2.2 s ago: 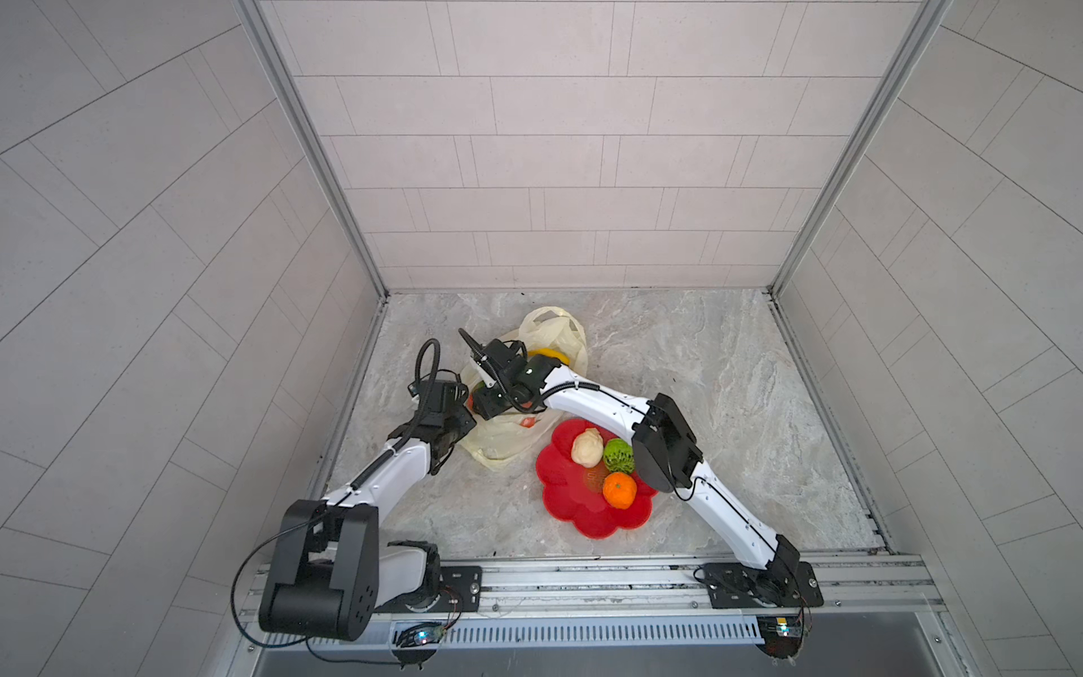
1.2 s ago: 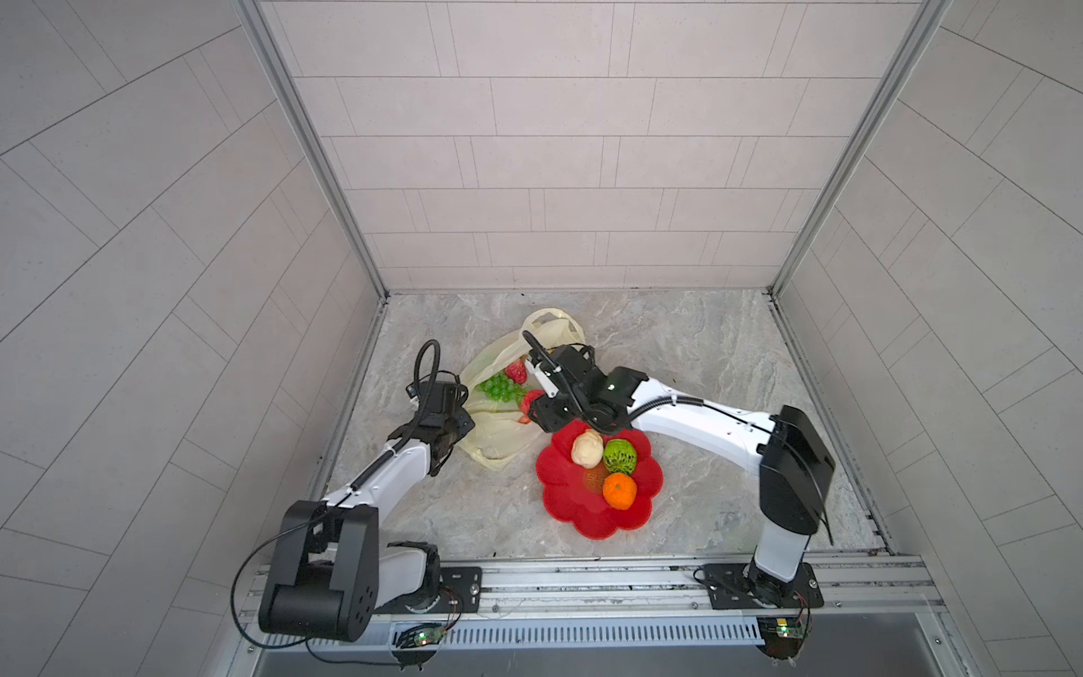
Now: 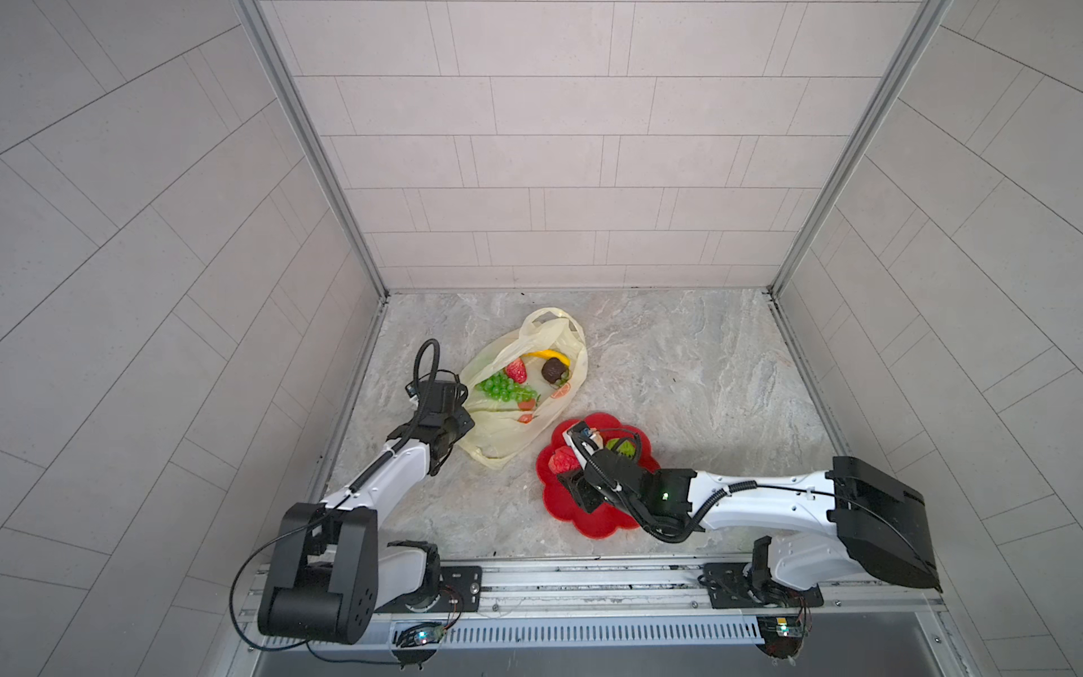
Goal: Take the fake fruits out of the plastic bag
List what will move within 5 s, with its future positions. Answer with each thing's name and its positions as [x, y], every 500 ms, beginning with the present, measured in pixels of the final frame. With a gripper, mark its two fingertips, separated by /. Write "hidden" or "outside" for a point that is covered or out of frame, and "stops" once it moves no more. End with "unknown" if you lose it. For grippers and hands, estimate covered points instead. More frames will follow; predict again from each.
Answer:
red apple: [565, 462] [552, 462] [558, 469] [561, 469] [562, 470] [563, 471] [572, 482] [577, 491] stops
right gripper: [558, 476]/[574, 452] [547, 477]/[562, 454] [553, 482]/[567, 457] [556, 484]/[571, 457] [563, 483]/[575, 457] [573, 484]/[580, 458] [586, 489]/[589, 461] [592, 477]/[594, 451] [574, 428]/[573, 404] [549, 386]/[552, 364] [538, 373]/[552, 359]

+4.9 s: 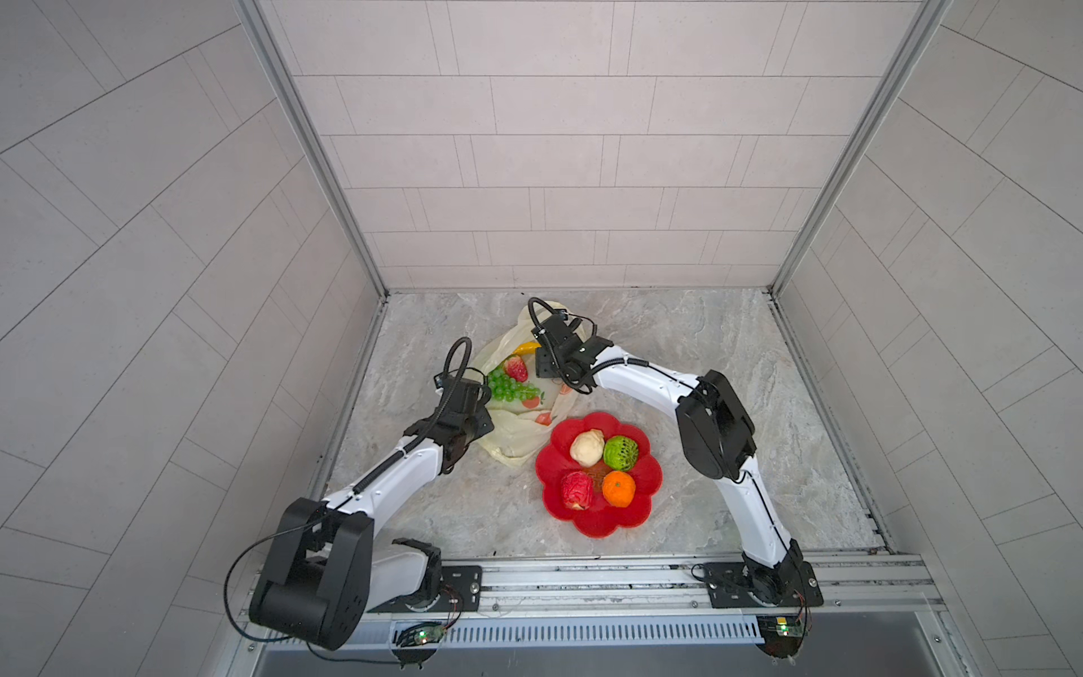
right gripper: [538, 374]/[552, 359] [535, 370]/[552, 360] [535, 371]/[551, 361] [534, 373]/[549, 361] [530, 382]/[545, 369] [525, 394]/[540, 381] [526, 394]/[541, 381] [549, 420]/[563, 404] [553, 459]/[567, 440] [552, 480]/[565, 461] [552, 484]/[563, 465]

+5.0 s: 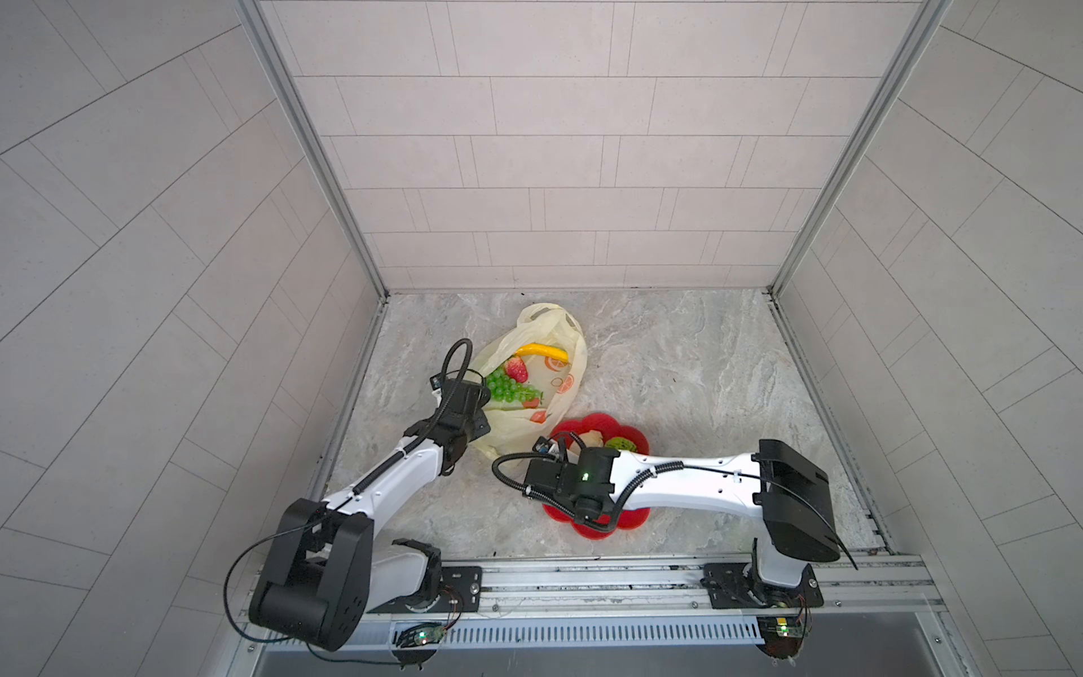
right gripper: [552, 484]/[563, 465] [552, 485]/[563, 465] [551, 486]/[563, 462] [553, 469]/[566, 446] [560, 428]/[572, 409] [544, 405]/[558, 389] [521, 385]/[538, 374] [507, 374]/[526, 366] [508, 375]/[525, 366] [511, 377]/[526, 366] [517, 382]/[532, 370]

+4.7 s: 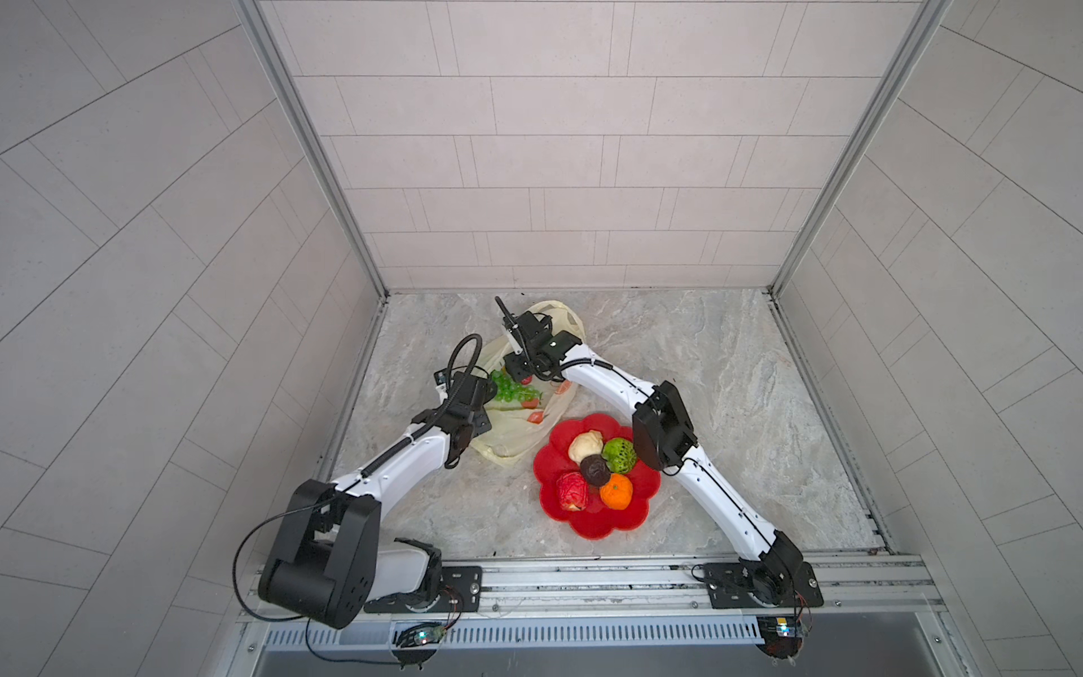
red strawberry: [521, 372] hidden hidden hidden [587, 481] hidden hidden hidden hidden hidden hidden
right gripper: [513, 377]/[528, 366] [521, 386]/[535, 374] [530, 397]/[544, 385] [562, 442]/[575, 430] [581, 492]/[594, 478] [582, 510]/[595, 495] [585, 523]/[597, 508] [588, 524]/[600, 509] stops

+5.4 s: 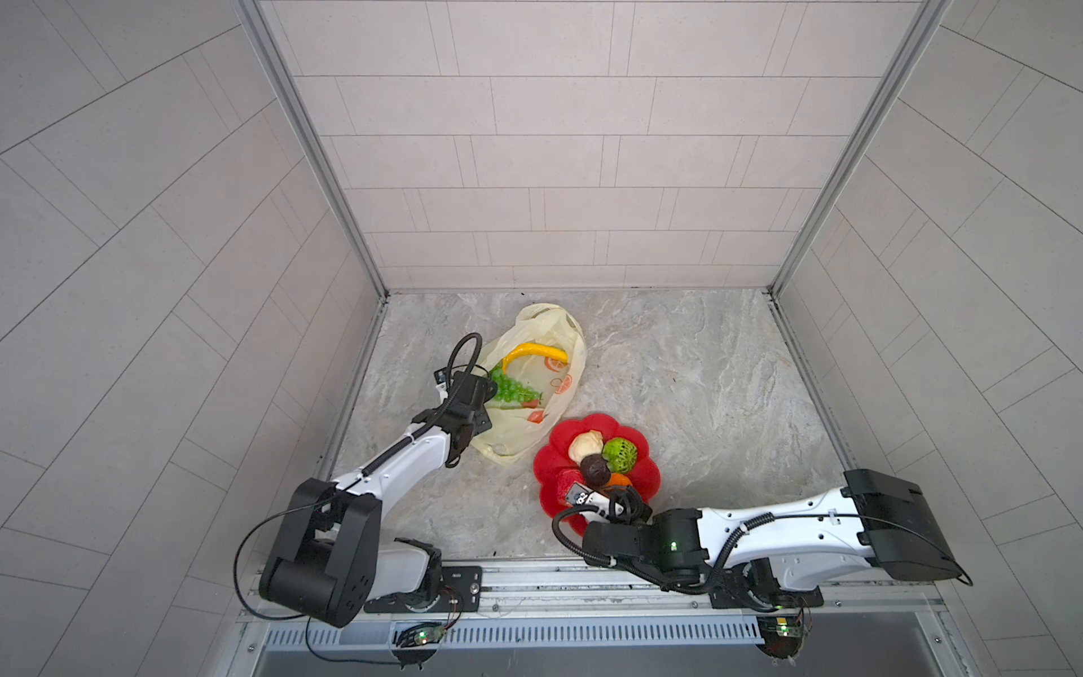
yellow banana: [533, 352] [533, 352] [532, 352] [531, 352] [533, 353] [534, 356] [531, 360] [520, 359] [531, 360] [560, 374] [594, 404]
right gripper: [587, 530]/[604, 509] [584, 502]/[600, 483] [558, 424]/[572, 410] [541, 374]/[553, 361] [539, 362]/[549, 350] [541, 362]/[548, 351] [541, 366]/[546, 356] [538, 366]/[543, 356] [554, 371]/[559, 361] [585, 391]/[591, 381] [618, 425]/[625, 417]

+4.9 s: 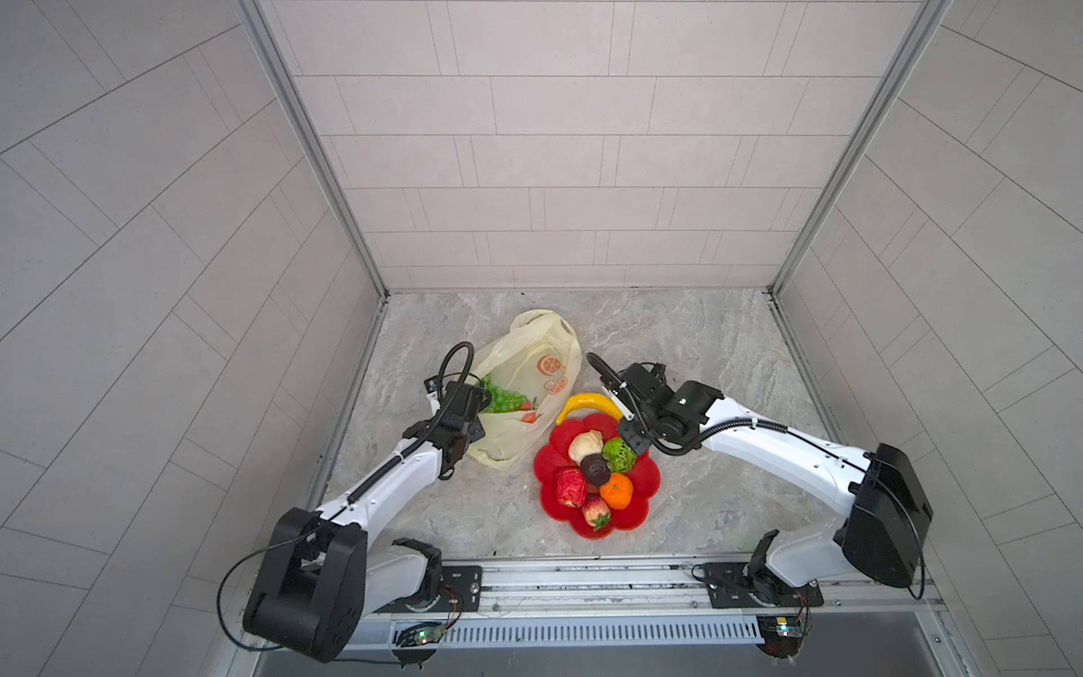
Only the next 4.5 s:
yellow banana: [591, 403] [602, 406] [615, 422] [622, 432] [623, 434] [623, 438] [623, 437] [624, 440] stops
right gripper: [616, 423]/[623, 415] [624, 432]/[633, 423] [631, 456]/[641, 449] [632, 470]/[643, 464] [631, 473]/[642, 468] [628, 477]/[640, 472] [627, 476]/[641, 471] [622, 471]/[643, 463] [610, 438]/[626, 427] [547, 402]/[559, 387]

